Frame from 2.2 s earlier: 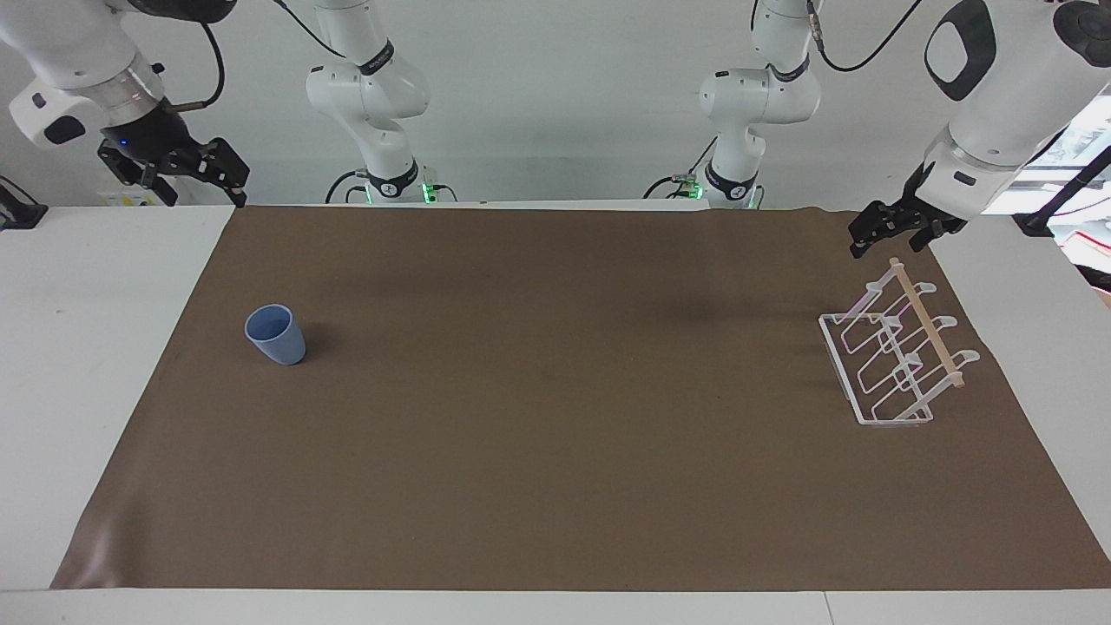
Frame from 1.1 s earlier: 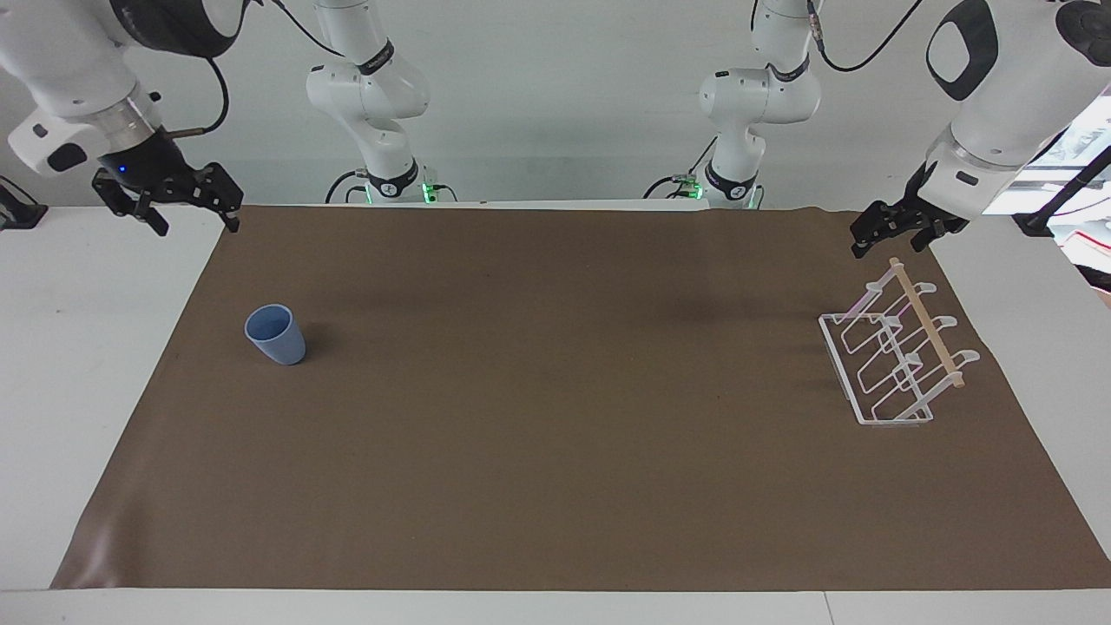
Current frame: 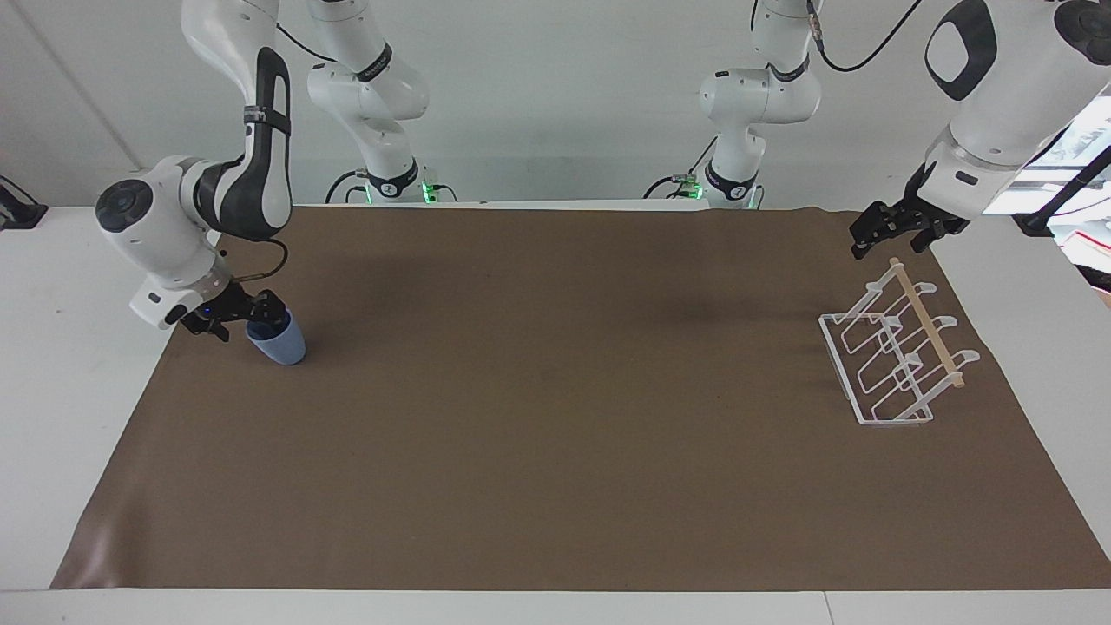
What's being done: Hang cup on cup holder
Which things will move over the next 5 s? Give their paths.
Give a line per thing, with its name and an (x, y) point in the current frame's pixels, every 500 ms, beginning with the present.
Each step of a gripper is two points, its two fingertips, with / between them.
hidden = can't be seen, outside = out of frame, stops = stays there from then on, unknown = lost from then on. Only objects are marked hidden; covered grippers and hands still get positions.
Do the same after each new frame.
blue plastic cup: (276, 335) (276, 335) (286, 330) (342, 301) (476, 277) (587, 266) (613, 259) (629, 251) stops
robot's left gripper: (860, 253)/(916, 246) (860, 253)/(915, 246) (860, 253)/(915, 246) (855, 253)/(910, 246) (793, 254)/(838, 237) (722, 257)/(736, 218) (695, 264)/(684, 217) (656, 265)/(652, 222) (649, 265)/(645, 221) (631, 270)/(629, 230) (625, 270)/(626, 237)
robot's right gripper: (228, 338)/(278, 329) (244, 338)/(270, 333) (257, 335)/(260, 334) (321, 306)/(323, 305) (463, 281)/(465, 281) (568, 269)/(570, 268) (593, 261)/(595, 261) (612, 252)/(614, 251) stops

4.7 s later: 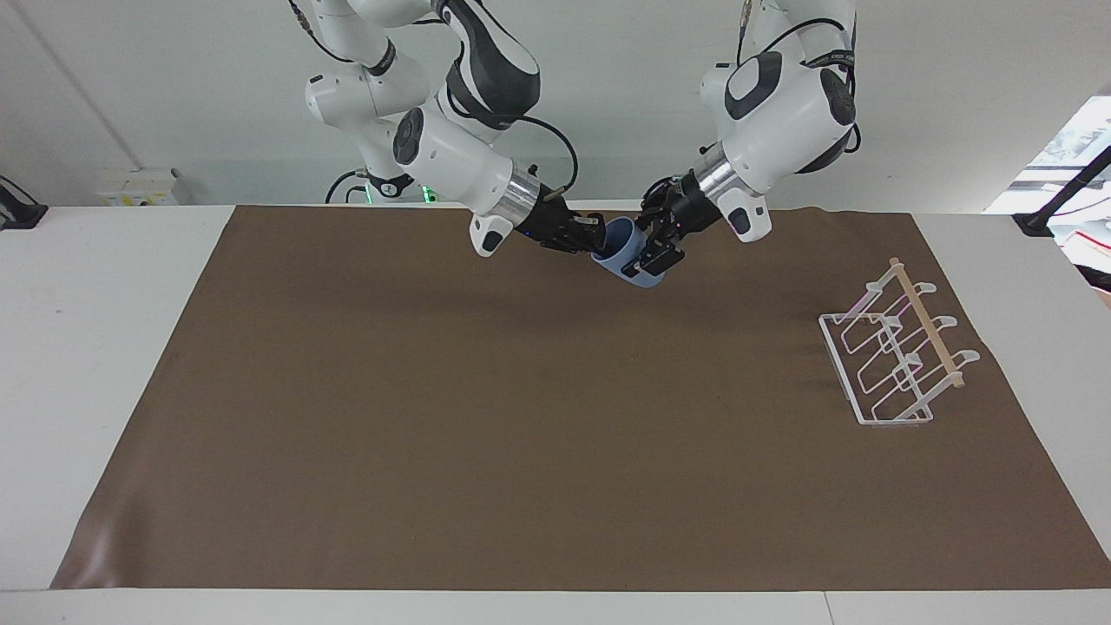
blue plastic cup: (628, 252) (627, 252) (626, 253) (630, 255) (707, 275) (794, 297) (872, 316) (912, 332) (928, 341) (919, 343) (897, 362)
robot's left gripper: (627, 271)/(627, 237) (624, 270)/(626, 237) (613, 264)/(618, 232) (630, 273)/(636, 242) (687, 285)/(700, 254) (790, 315)/(805, 278) (893, 354)/(899, 309) (939, 370)/(935, 323) (932, 368)/(926, 323) (921, 370)/(913, 327) (919, 372)/(909, 322)
robot's right gripper: (609, 254)/(611, 254) (607, 254)/(610, 253) (592, 254)/(621, 247) (559, 260)/(597, 251) (415, 263)/(458, 262) (262, 251)/(317, 255) (189, 200)/(257, 207) (215, 207)/(281, 209) (207, 206)/(273, 208) stops

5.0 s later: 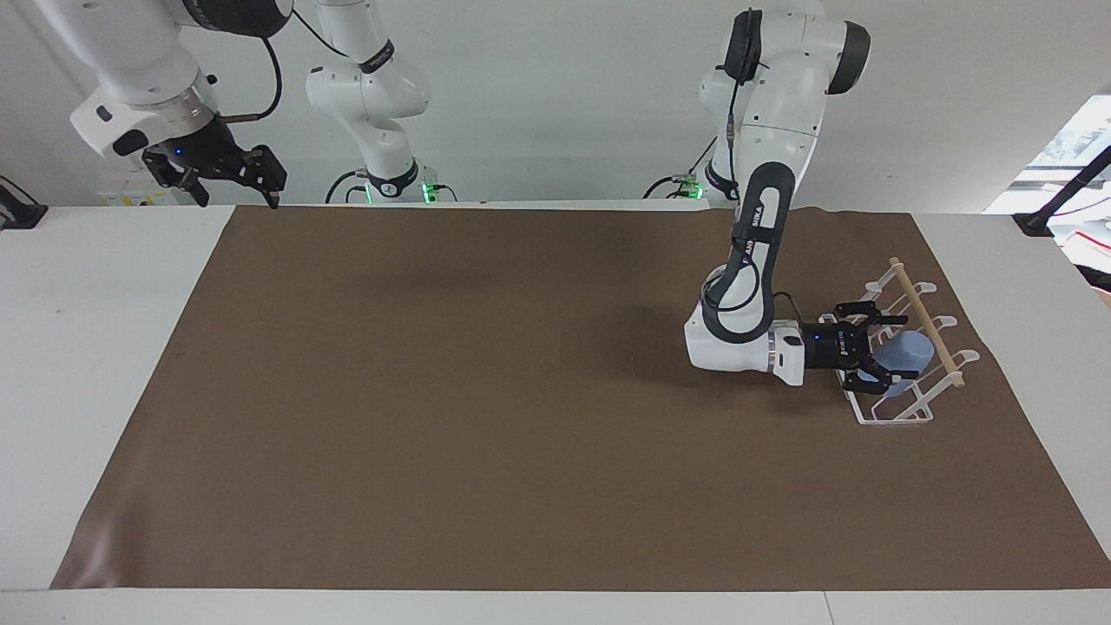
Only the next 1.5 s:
robot's left gripper: (919, 372)/(909, 322) (935, 370)/(916, 320) (1013, 370)/(993, 313) (1061, 333)/(1071, 273)

